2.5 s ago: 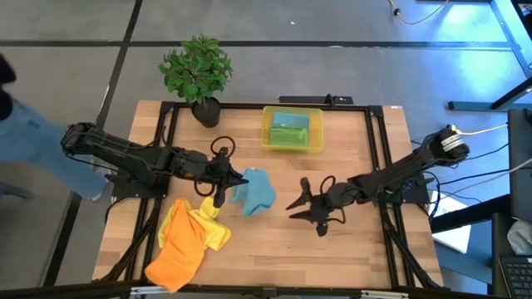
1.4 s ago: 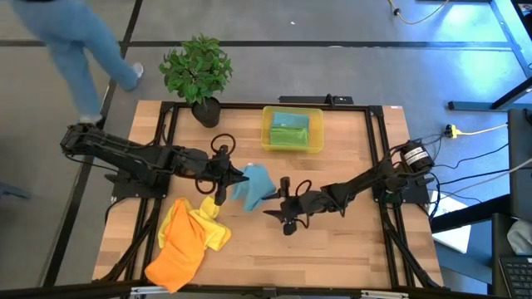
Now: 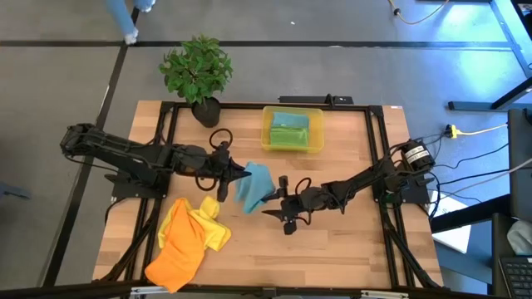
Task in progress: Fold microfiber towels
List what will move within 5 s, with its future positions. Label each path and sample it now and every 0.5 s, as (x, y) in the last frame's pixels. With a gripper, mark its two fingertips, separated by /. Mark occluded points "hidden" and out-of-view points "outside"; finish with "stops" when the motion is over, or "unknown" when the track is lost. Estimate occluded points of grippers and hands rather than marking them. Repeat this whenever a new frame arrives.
blue microfiber towel: (255, 186) (256, 186) (257, 185) (257, 186) (257, 186) (257, 186) (257, 188) (257, 189) (262, 193) (284, 205) (286, 204)
robot's left gripper: (251, 173)/(251, 173) (252, 171)/(252, 171) (252, 173)/(252, 173) (252, 174)/(252, 174) (252, 174)/(252, 174) (252, 174)/(252, 174) (252, 174)/(252, 174) (246, 177)/(246, 177) (242, 176)/(243, 182) (248, 182)/(248, 192) (262, 178)/(262, 189)
robot's right gripper: (262, 211)/(261, 201) (262, 210)/(261, 210) (271, 215)/(269, 210) (275, 214)/(272, 206) (269, 210)/(267, 204) (265, 205)/(265, 200) (260, 206)/(260, 206) (268, 205)/(268, 205) (281, 189)/(281, 189) (284, 189)/(284, 189) (277, 176)/(277, 176)

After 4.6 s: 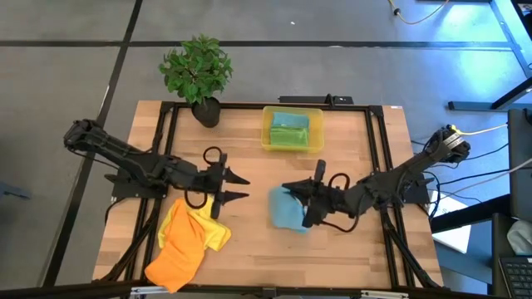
blue microfiber towel: (288, 208) (286, 203) (283, 195) (276, 176) (272, 166) (275, 162) (276, 156) (276, 150) (276, 145) (278, 147) (279, 163)
robot's left gripper: (250, 184)/(249, 195) (262, 174)/(263, 185) (270, 178)/(273, 188) (270, 195)/(272, 204) (265, 195)/(266, 205) (267, 203)/(268, 212) (282, 197)/(282, 204) (275, 184)/(277, 194) (268, 168)/(270, 176) (265, 174)/(269, 180) (262, 188)/(262, 188)
robot's right gripper: (283, 186)/(283, 186) (276, 173)/(276, 173) (274, 158)/(274, 158) (276, 144)/(276, 144) (279, 131)/(279, 131) (285, 110)/(285, 110) (286, 106)/(286, 106) (286, 106)/(286, 106) (287, 103)/(287, 103) (288, 103)/(288, 103) (290, 110)/(290, 110)

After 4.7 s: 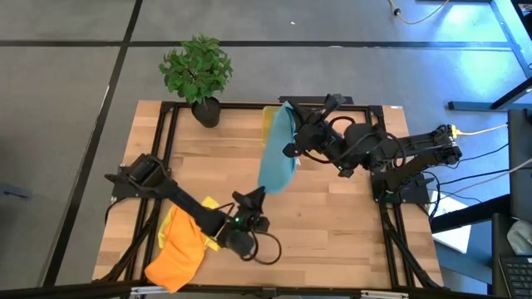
blue microfiber towel: (279, 149) (278, 173) (277, 196) (278, 223) (284, 228) (283, 209) (283, 206) (285, 201) stops
robot's left gripper: (265, 186)/(266, 188) (252, 186)/(252, 186) (234, 186)/(234, 186) (238, 225)/(238, 225) (236, 203)/(236, 203) (232, 189)/(232, 189) (232, 184)/(232, 184) (230, 177)/(233, 180) (239, 194)/(241, 198) (235, 198)/(237, 202) (237, 188)/(239, 191)
robot's right gripper: (289, 102)/(289, 102) (297, 130)/(297, 130) (318, 167)/(318, 167) (322, 217)/(322, 217) (324, 192)/(324, 192) (325, 181)/(325, 181) (327, 175)/(328, 174) (328, 169)/(330, 167) (327, 173)/(331, 167) (302, 200)/(303, 191) (285, 216)/(285, 213)

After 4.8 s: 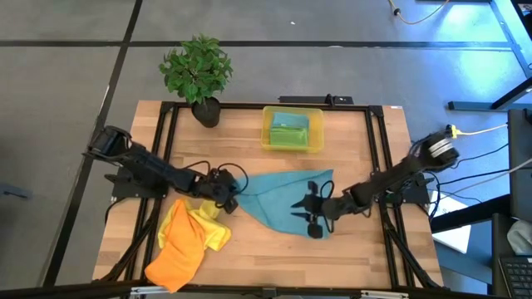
robot's left gripper: (236, 189)/(239, 192) (237, 199)/(239, 203) (241, 223)/(241, 227) (242, 222)/(242, 226) (242, 206)/(243, 210) (243, 175)/(245, 178) (231, 166)/(234, 169) (234, 192)/(236, 196) (239, 207)/(240, 212) (231, 233)/(231, 237) (242, 239)/(240, 244)

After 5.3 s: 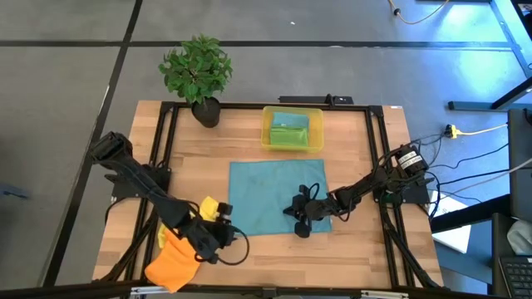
robot's right gripper: (286, 212)/(286, 212) (286, 212)/(286, 211) (286, 212)/(286, 211) (286, 212)/(286, 211) (286, 212)/(286, 211) (286, 212)/(286, 211) (286, 212)/(286, 211) (286, 213)/(286, 212) (286, 218)/(286, 212) (269, 234)/(268, 224) (248, 235)/(247, 225)

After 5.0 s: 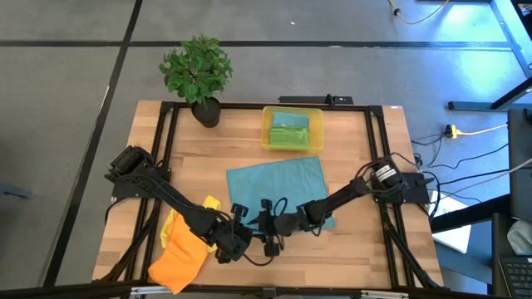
blue microfiber towel: (278, 198) (278, 198) (278, 198) (282, 202) (286, 204) stops
yellow microfiber towel: (195, 226) (195, 226) (195, 226) (195, 226) (189, 223) (182, 221) stops
robot's left gripper: (244, 233)/(244, 233) (244, 234)/(244, 234) (237, 232)/(236, 235) (229, 225)/(227, 231) (207, 215)/(206, 221) (220, 215)/(219, 221) (236, 212)/(234, 221) (237, 207)/(233, 214) (237, 207)/(234, 212) (238, 212)/(238, 212) (244, 213)/(244, 213)
robot's right gripper: (248, 235)/(247, 225) (246, 237)/(245, 227) (247, 233)/(247, 232) (260, 253)/(260, 252) (282, 255)/(282, 255) (294, 238)/(294, 238) (293, 236)/(293, 236) (293, 236)/(293, 235) (293, 236)/(293, 235) (293, 235)/(293, 235) (295, 232)/(295, 232)

